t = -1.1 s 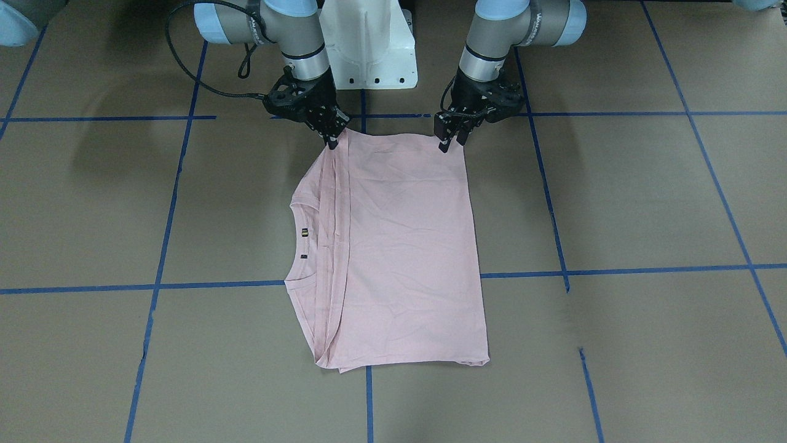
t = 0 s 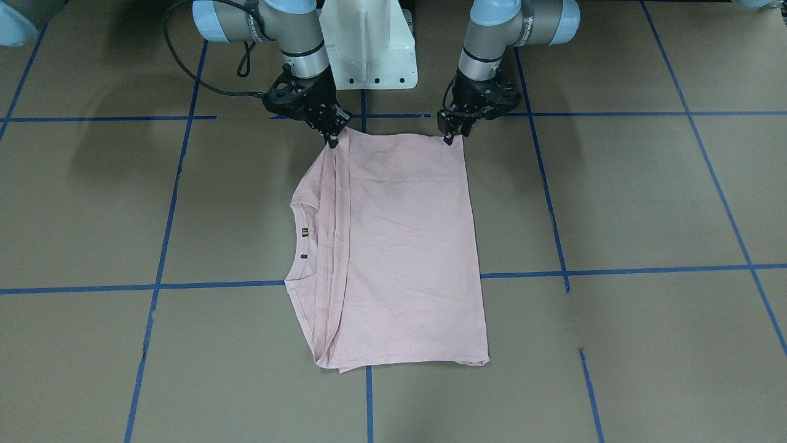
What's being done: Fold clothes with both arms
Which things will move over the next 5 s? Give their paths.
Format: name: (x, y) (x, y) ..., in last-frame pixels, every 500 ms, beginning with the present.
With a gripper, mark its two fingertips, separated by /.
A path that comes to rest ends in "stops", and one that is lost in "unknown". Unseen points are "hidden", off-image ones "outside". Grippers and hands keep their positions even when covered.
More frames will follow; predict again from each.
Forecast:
pink T-shirt: (390, 255) (390, 255) (385, 240) (377, 216) (375, 222) (375, 239) (375, 257) (376, 268) (375, 272) stops
robot's left gripper: (463, 139)/(447, 146) (464, 139)/(450, 146) (455, 139)/(454, 139) (446, 100)/(445, 100) (442, 120)/(442, 121) (457, 211)/(457, 211) (471, 258)/(471, 258) (471, 279)/(471, 279) (503, 331)/(484, 337) (528, 320)/(486, 326) (616, 288)/(571, 283)
robot's right gripper: (335, 148)/(333, 148) (335, 148)/(334, 148) (333, 148)/(332, 147) (320, 123)/(319, 123) (314, 153)/(313, 152) (324, 243)/(322, 242) (324, 275)/(323, 274) (318, 292)/(317, 291) (302, 355)/(282, 344) (280, 373)/(237, 354) (243, 307)/(202, 294)

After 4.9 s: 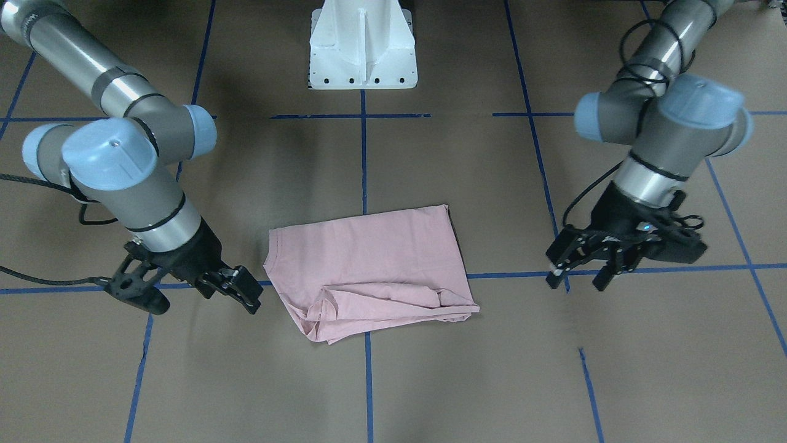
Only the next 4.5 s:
robot's left gripper: (594, 293)/(550, 290) outside/(732, 258) outside outside outside outside outside outside outside outside
robot's right gripper: (256, 315)/(214, 301) (97, 287)/(50, 283) outside outside outside outside outside stops

